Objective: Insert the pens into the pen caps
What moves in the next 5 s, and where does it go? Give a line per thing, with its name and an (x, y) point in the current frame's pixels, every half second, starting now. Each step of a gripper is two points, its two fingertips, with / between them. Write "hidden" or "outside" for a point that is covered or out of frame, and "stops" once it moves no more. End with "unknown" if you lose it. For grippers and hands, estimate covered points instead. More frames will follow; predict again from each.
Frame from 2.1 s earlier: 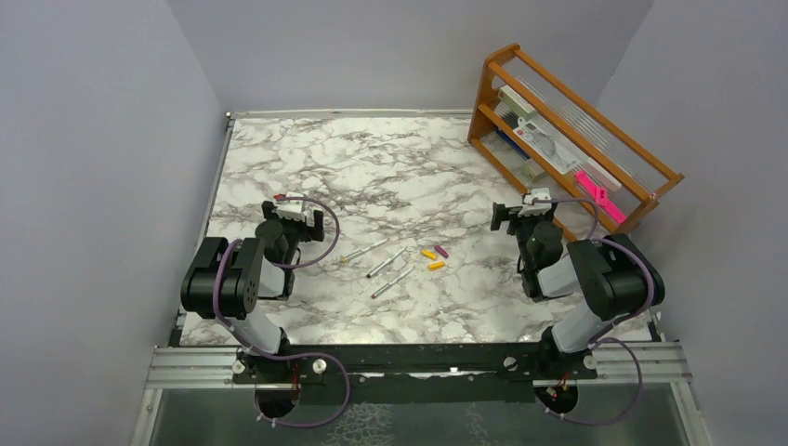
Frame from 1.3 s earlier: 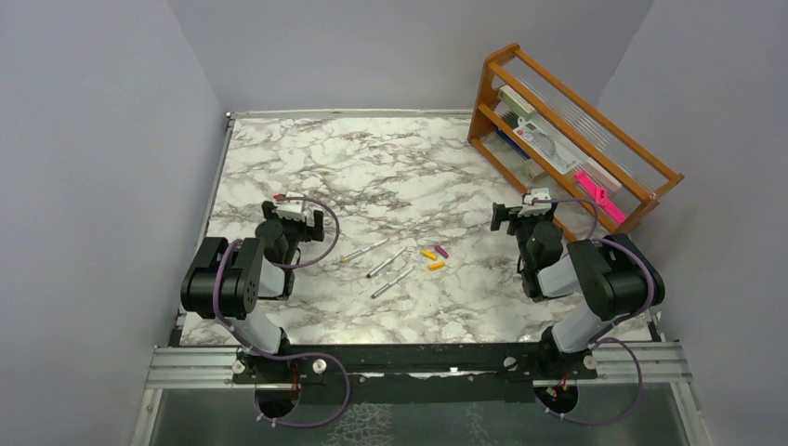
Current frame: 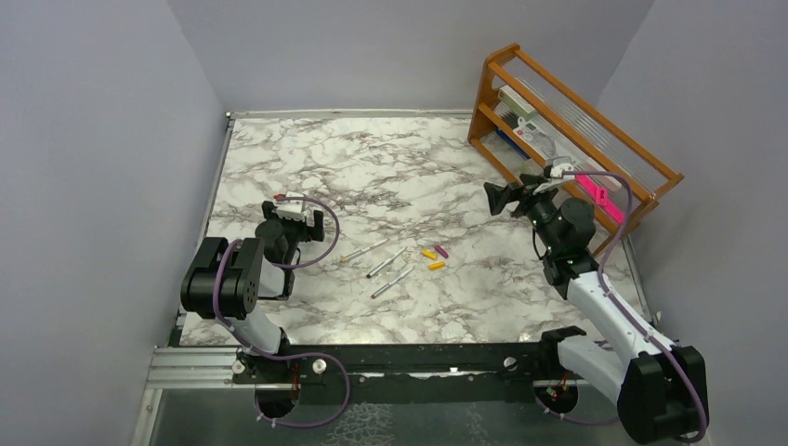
robot's right gripper: (487, 182)/(522, 175) (503, 215)/(505, 215) (492, 235)/(504, 237) (492, 235)/(503, 237) (496, 236)/(498, 236) (488, 228)/(507, 231) (489, 228)/(506, 231) (488, 234)/(504, 237) stops

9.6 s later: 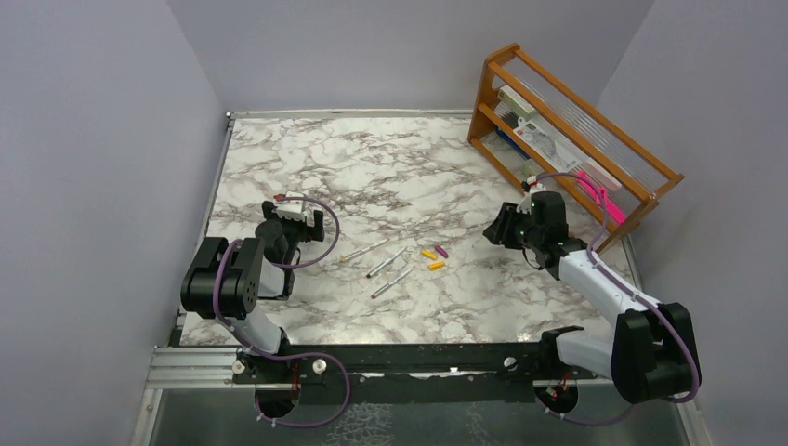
robot's left gripper: (289, 205)/(322, 211) (289, 205)/(322, 211) (289, 205)/(322, 211) (289, 205)/(322, 211) (289, 205)/(322, 211) (292, 205)/(324, 212) (298, 166)/(331, 169) (308, 156)/(340, 157) (352, 201)/(375, 217) (354, 229)/(372, 246) (358, 236)/(374, 253)
robot's right gripper: (485, 232)/(497, 234) (487, 226)/(499, 228) (489, 222)/(501, 223) (490, 226)/(500, 227) (491, 226)/(511, 230) (497, 221)/(517, 225) (497, 218)/(517, 222) (492, 209)/(509, 214) (492, 212)/(509, 215) (489, 222)/(505, 224) (485, 224)/(502, 227)

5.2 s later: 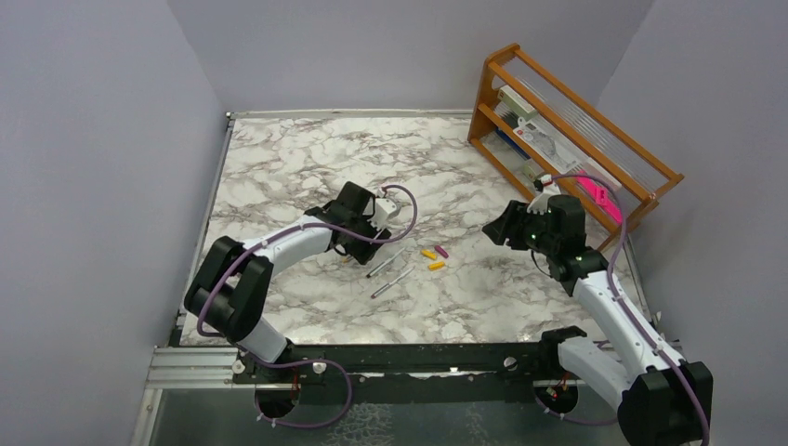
white pen: (363, 251) (363, 251) (366, 250) (369, 250) (377, 246) (395, 233) stops
robot's left gripper: (357, 241)/(372, 257) (357, 246)/(369, 259) (366, 251)/(369, 254) (371, 253)/(372, 254) (382, 249)/(383, 249) (399, 230)/(400, 231) (403, 228)/(404, 229) (403, 230)/(403, 231) (402, 229)/(402, 230) (399, 226)/(407, 239) (405, 234)/(406, 236)
robot's right gripper: (485, 227)/(501, 229) (484, 230)/(500, 231) (484, 230)/(500, 232) (477, 215)/(492, 215) (469, 198)/(480, 195) (457, 206)/(467, 206) (420, 210)/(431, 207) (403, 210)/(413, 207) (404, 211)/(406, 211) stops

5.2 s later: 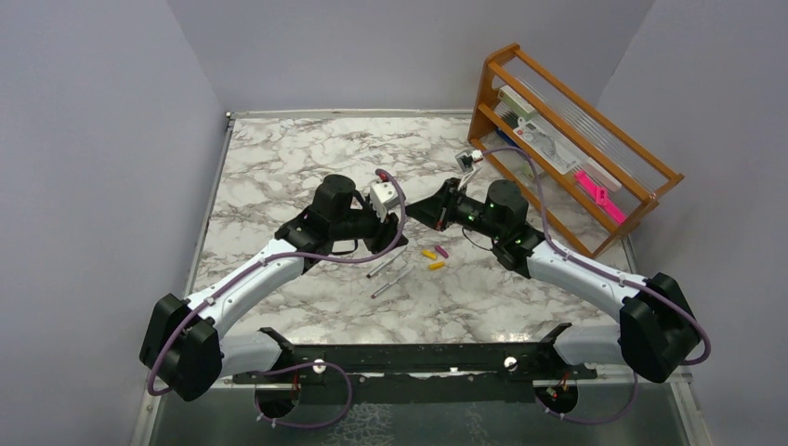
purple pen cap: (441, 251) (441, 251) (441, 251) (441, 251) (441, 251) (441, 251) (441, 251) (441, 251) (440, 240) (437, 208) (431, 192)
robot's left gripper: (402, 230)/(409, 241) (405, 230)/(411, 239) (411, 232)/(413, 234) (406, 233)/(408, 236) (405, 231)/(406, 232) (405, 233)/(406, 235) (406, 234)/(406, 236) (405, 235)/(406, 236) (405, 235)/(406, 236) (412, 229)/(413, 230) (417, 222)/(418, 223)
robot's right gripper: (404, 209)/(405, 208) (402, 209)/(403, 208) (402, 210)/(403, 209) (417, 199)/(433, 195) (443, 230)/(457, 228) (437, 241)/(449, 238) (435, 247)/(447, 244) (440, 249)/(445, 248) (441, 246)/(443, 245) (437, 207)/(438, 208) (435, 190)/(436, 189)

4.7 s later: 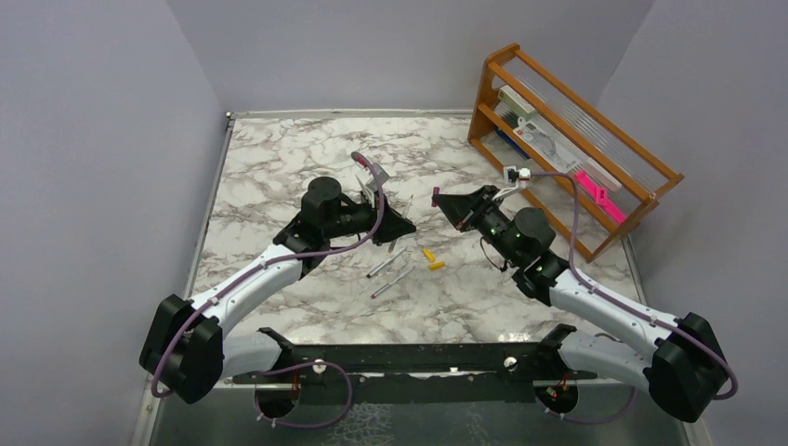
purple pen cap: (435, 197) (429, 188) (421, 183) (417, 182) (417, 183) (418, 186) (419, 187) (420, 181) stops
robot's right gripper: (435, 195)/(437, 195) (430, 186)/(431, 185) (418, 179)/(420, 179) (417, 180)/(418, 180) (416, 181)/(418, 180) (416, 187)/(417, 186) (419, 187)/(420, 186) (419, 177)/(420, 176) stops

